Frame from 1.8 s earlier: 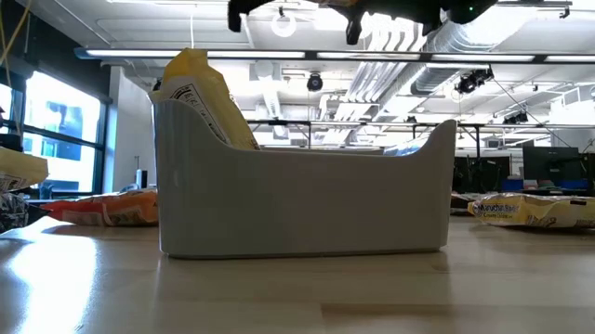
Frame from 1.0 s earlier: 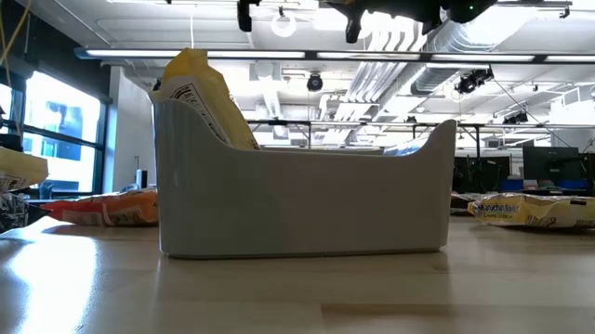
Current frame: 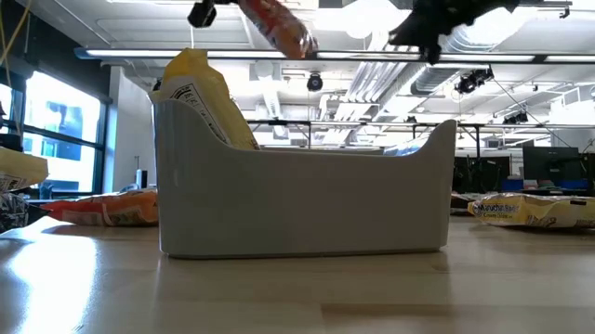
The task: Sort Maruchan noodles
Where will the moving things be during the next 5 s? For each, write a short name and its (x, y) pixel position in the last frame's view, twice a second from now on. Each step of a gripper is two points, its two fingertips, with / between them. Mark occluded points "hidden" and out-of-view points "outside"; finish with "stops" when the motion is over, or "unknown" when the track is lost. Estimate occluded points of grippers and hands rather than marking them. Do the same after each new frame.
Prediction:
red ramen packet: (276, 20) (276, 59) (276, 97) (275, 135) (272, 144) (270, 152) (267, 156) (264, 159) (264, 165) (263, 171) (263, 171)
robot's left gripper: (267, 13)/(268, 12) (284, 67)/(286, 66) (272, 108)/(274, 108) (274, 122)/(276, 122) (272, 130)/(274, 129) (267, 141)/(269, 141) (264, 141)/(267, 141) (261, 141)/(262, 141) (262, 138)/(262, 138) (243, 136)/(255, 137) (250, 137)/(251, 137)
robot's right gripper: (389, 35)/(389, 42) (407, 54)/(407, 56) (411, 58)/(411, 58) (411, 58)/(411, 58) (411, 58)/(411, 58) (411, 58)/(411, 58) (411, 58)/(411, 58) (406, 79)/(406, 79) (371, 118)/(372, 119) stops

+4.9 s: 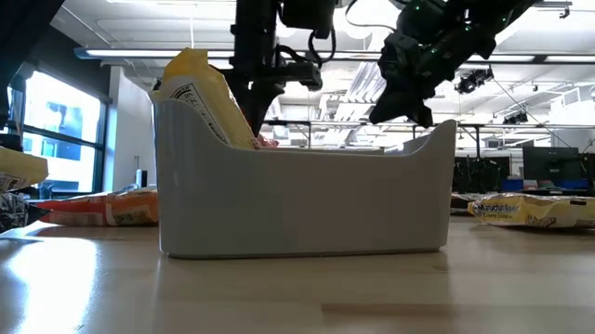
red ramen packet: (263, 171) (262, 171) (262, 169) (268, 169) (270, 167) (269, 157) (267, 156) (258, 159) (248, 161) (249, 161) (261, 173)
robot's left gripper: (248, 136)/(252, 137) (244, 136)/(257, 137) (253, 141)/(276, 140) (271, 142)/(276, 141) (270, 139)/(270, 139) (263, 124)/(263, 124) (258, 123)/(258, 123) (239, 122)/(239, 122) (226, 131)/(226, 131) (227, 129)/(228, 129) (224, 129)/(238, 130)
robot's right gripper: (371, 120)/(372, 121) (371, 120)/(372, 121) (371, 119)/(372, 120) (371, 119)/(372, 120) (359, 115)/(360, 116) (327, 130)/(329, 136) (310, 159)/(311, 159) (316, 166)/(316, 166) stops

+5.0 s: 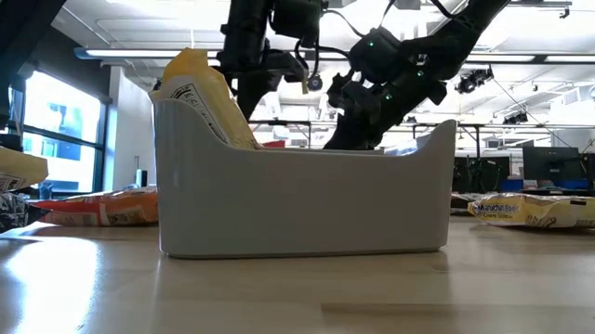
robot's left gripper: (224, 129)/(238, 130) (262, 110)/(276, 104) (283, 92)/(295, 85) (303, 79)/(310, 72) (250, 104)/(266, 94) (242, 148)/(268, 138) (246, 159)/(261, 154) (239, 149)/(241, 149) (222, 148)/(222, 148) (217, 146)/(233, 145) (226, 92)/(246, 88)

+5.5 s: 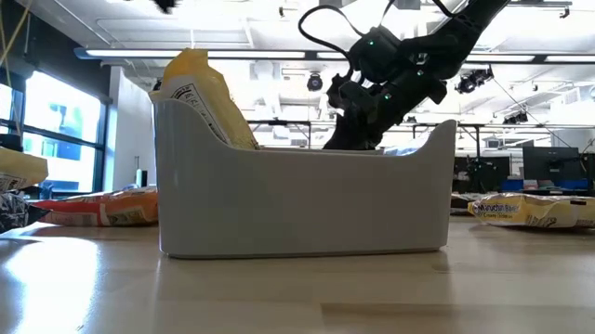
yellow ramen packet: (15, 170) (15, 170) (15, 170) (14, 172) (18, 168) (21, 167) (24, 167) (28, 170) (33, 177) stops
black noodle packet: (9, 212) (9, 212) (9, 212) (7, 216) (13, 215) (15, 216) (16, 217) (17, 221) (19, 228) stops
robot's left gripper: (168, 13)/(173, 9) outside outside outside outside outside outside outside outside outside outside
robot's right gripper: (318, 165)/(318, 165) (318, 165)/(318, 165) (318, 165)/(318, 165) (318, 165)/(318, 165) (317, 158)/(317, 158) (325, 104)/(326, 105) (326, 73)/(332, 98) (320, 70)/(328, 98) (318, 66)/(326, 95) (319, 60)/(325, 90) (320, 55)/(324, 86)

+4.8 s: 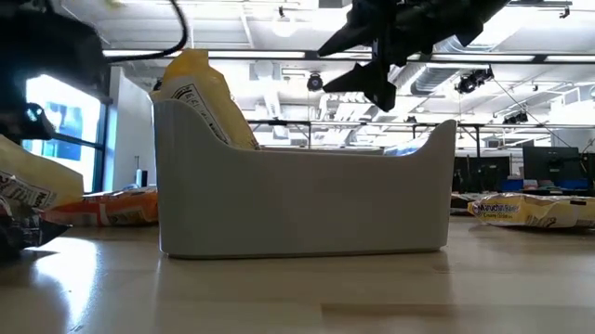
yellow ramen packet: (33, 180) (33, 180) (19, 139) (50, 131) (82, 123) hidden hidden hidden hidden hidden hidden
black noodle packet: (20, 231) (20, 231) (28, 225) (42, 229) (56, 234) stops
robot's left gripper: outside outside outside outside (46, 69)/(46, 69) outside outside outside outside outside outside
robot's right gripper: (321, 56)/(325, 88) (316, 58)/(322, 88) (315, 59)/(322, 88) (315, 58)/(322, 88) (311, 32)/(320, 76) outside/(300, 19) outside outside outside outside outside

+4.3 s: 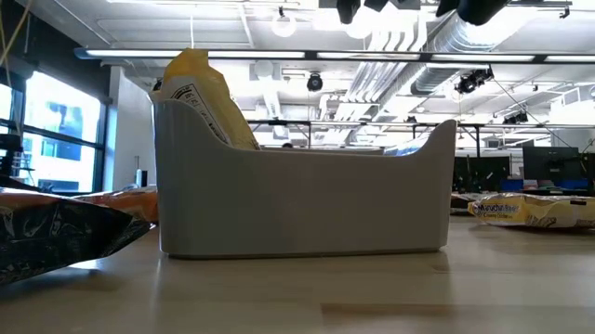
robot's right gripper: outside outside outside outside outside outside outside outside outside outside (370, 37)/(368, 46)

